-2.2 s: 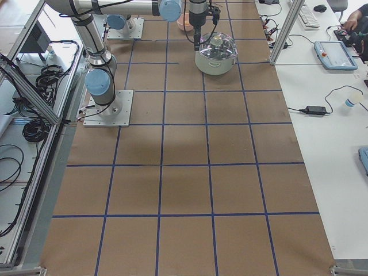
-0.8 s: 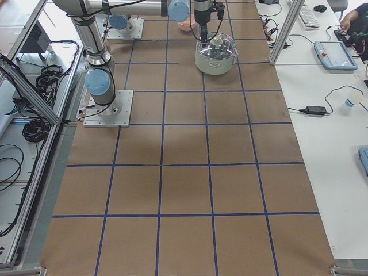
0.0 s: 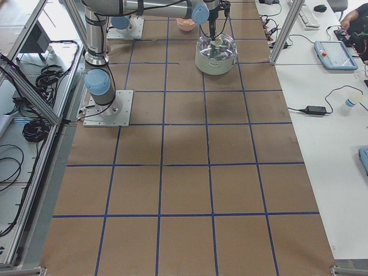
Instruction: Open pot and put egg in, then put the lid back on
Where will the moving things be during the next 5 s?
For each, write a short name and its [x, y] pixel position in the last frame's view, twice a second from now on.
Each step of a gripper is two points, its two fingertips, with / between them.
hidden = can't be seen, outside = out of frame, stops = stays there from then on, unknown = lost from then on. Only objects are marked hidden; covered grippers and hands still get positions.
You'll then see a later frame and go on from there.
glass pot lid: [216, 45] [216, 45] [216, 45] [216, 45] [216, 45] [216, 44] [215, 44] [212, 46] [207, 49] [202, 52] [200, 54]
robot's left gripper: outside [182, 3]/[183, 9] [182, 9]/[181, 15] [182, 13]/[181, 20] [183, 16]/[182, 23] [183, 17]/[183, 24] [183, 19]/[183, 25] [183, 20]/[184, 26] stops
robot's right gripper: [213, 30]/[213, 41] [216, 36]/[216, 46] [218, 35]/[217, 45] [217, 35]/[216, 44] [216, 38]/[216, 44] [217, 36]/[217, 42] [217, 32]/[217, 38] [211, 37]/[211, 43] [205, 42]/[205, 48] [202, 43]/[202, 49] [201, 44]/[202, 51]

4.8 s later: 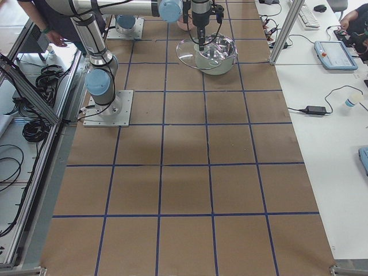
robot's left gripper: [182, 22]/[183, 27] [182, 22]/[183, 27] [183, 22]/[183, 27] [184, 23]/[185, 28] [184, 23]/[185, 28] [184, 25]/[184, 28] [184, 25]/[184, 28] [185, 23]/[185, 26] [189, 16]/[189, 19] [196, 4]/[197, 7] [201, 8]/[203, 11]

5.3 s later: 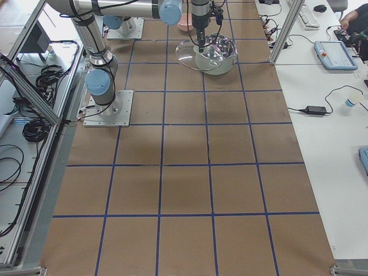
glass pot lid: [200, 55] [200, 56] [200, 57] [200, 54] [201, 50] [205, 43] [213, 40] [215, 41] [216, 43] stops
brown egg: hidden hidden [216, 40] [216, 43] [216, 46] stops
robot's left gripper: [206, 20]/[207, 23] [214, 31]/[214, 34] [216, 36]/[216, 39] [216, 33]/[216, 39] [213, 20]/[214, 26] outside/[198, 2] outside outside outside outside outside
robot's right gripper: [200, 45]/[201, 52] [201, 47]/[202, 53] [201, 47]/[202, 54] [201, 48]/[202, 54] [201, 44]/[202, 50] [206, 33]/[207, 39] [213, 31]/[215, 36] [216, 35]/[218, 40] stops

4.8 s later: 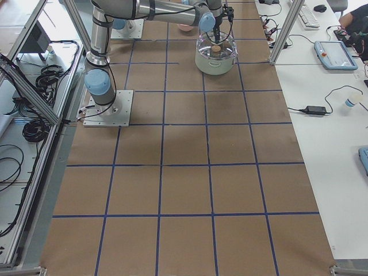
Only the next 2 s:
robot's right gripper: [216, 37]/[217, 43] [216, 36]/[217, 43] [216, 31]/[217, 40] [209, 36]/[210, 48] [196, 39]/[196, 51]

